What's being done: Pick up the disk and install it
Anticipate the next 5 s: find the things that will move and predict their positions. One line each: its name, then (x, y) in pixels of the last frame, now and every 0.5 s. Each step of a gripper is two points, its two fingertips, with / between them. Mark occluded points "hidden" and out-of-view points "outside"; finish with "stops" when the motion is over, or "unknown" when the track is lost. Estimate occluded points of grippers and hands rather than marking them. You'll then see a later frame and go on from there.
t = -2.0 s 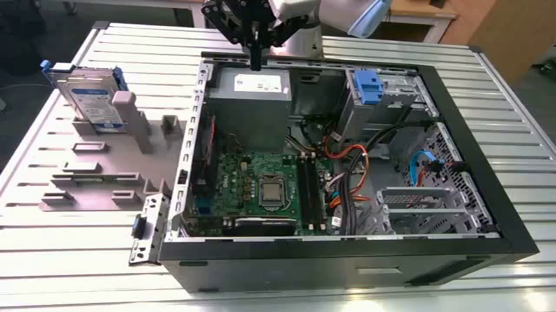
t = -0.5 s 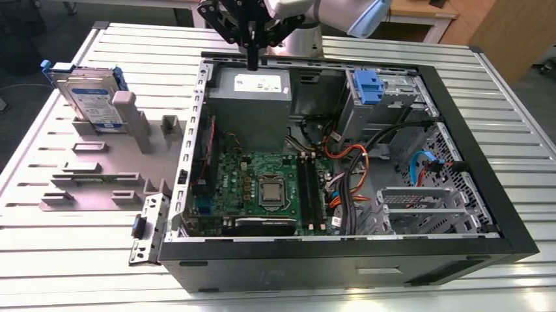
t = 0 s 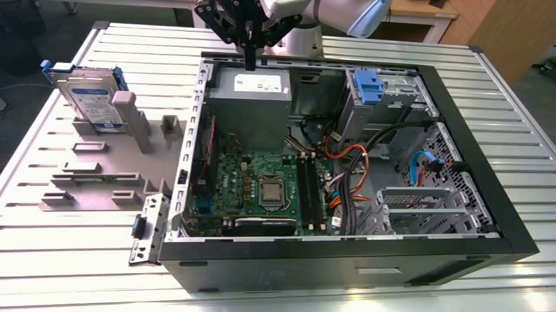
gripper: (251, 67)/(251, 67) (249, 67)/(249, 67) (248, 67)/(248, 67) (248, 67)/(248, 67) (247, 67)/(247, 67) (244, 67)/(243, 67) (243, 67)/(243, 67) (242, 67)/(242, 67) (240, 67)/(239, 67) stops

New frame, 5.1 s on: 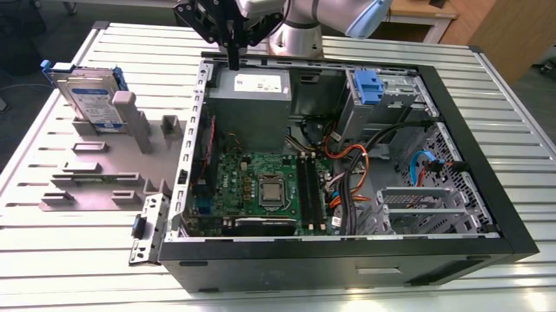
gripper: (235, 67)/(235, 67) (234, 67)/(234, 67) (233, 67)/(233, 67) (232, 67)/(232, 67) (225, 67)/(224, 67) (224, 67)/(223, 67) (223, 67)/(223, 67) (223, 67)/(223, 67) (223, 67)/(222, 67) (220, 67)/(219, 67) (214, 66)/(214, 66)

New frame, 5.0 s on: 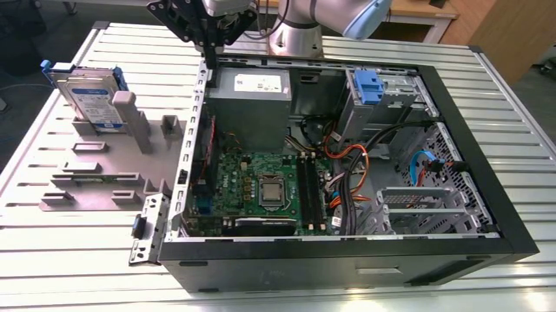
gripper: (214, 66)/(214, 66) (213, 66)/(213, 66) (213, 66)/(212, 66) (211, 66)/(211, 66) (208, 66)/(207, 66) (202, 66)/(201, 66) (196, 66)/(196, 66) (195, 66)/(195, 66) stops

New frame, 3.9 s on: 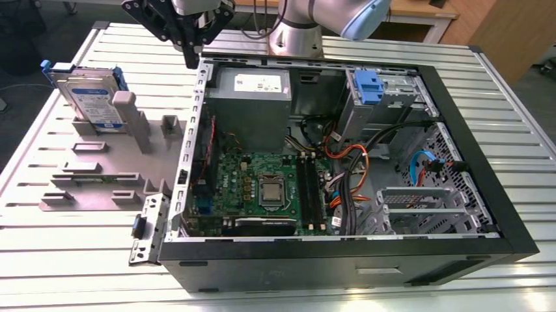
gripper: (194, 66)/(194, 66) (194, 66)/(193, 66) (192, 66)/(191, 66) (190, 66)/(189, 66) (188, 66)/(188, 66) (187, 66)/(187, 66) (186, 66)/(186, 66) (185, 66)/(185, 66) (185, 66)/(185, 66) (184, 66)/(183, 66) (179, 63)/(178, 63)

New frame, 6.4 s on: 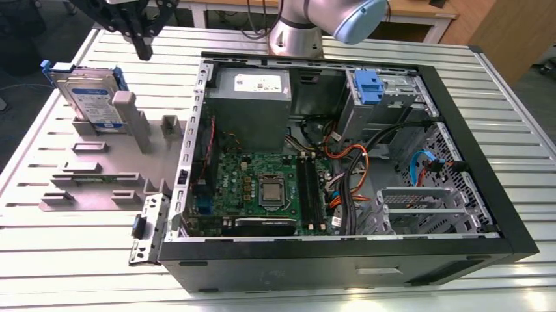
gripper: (149, 58)/(148, 58) (137, 57)/(136, 57) (123, 56)/(123, 56) (113, 55)/(112, 55) (101, 55)/(100, 55) (88, 55)/(87, 55) (81, 55)/(81, 55) (76, 55)/(76, 55) (65, 54)/(65, 54) (56, 54)/(55, 54) (54, 53)/(54, 53)

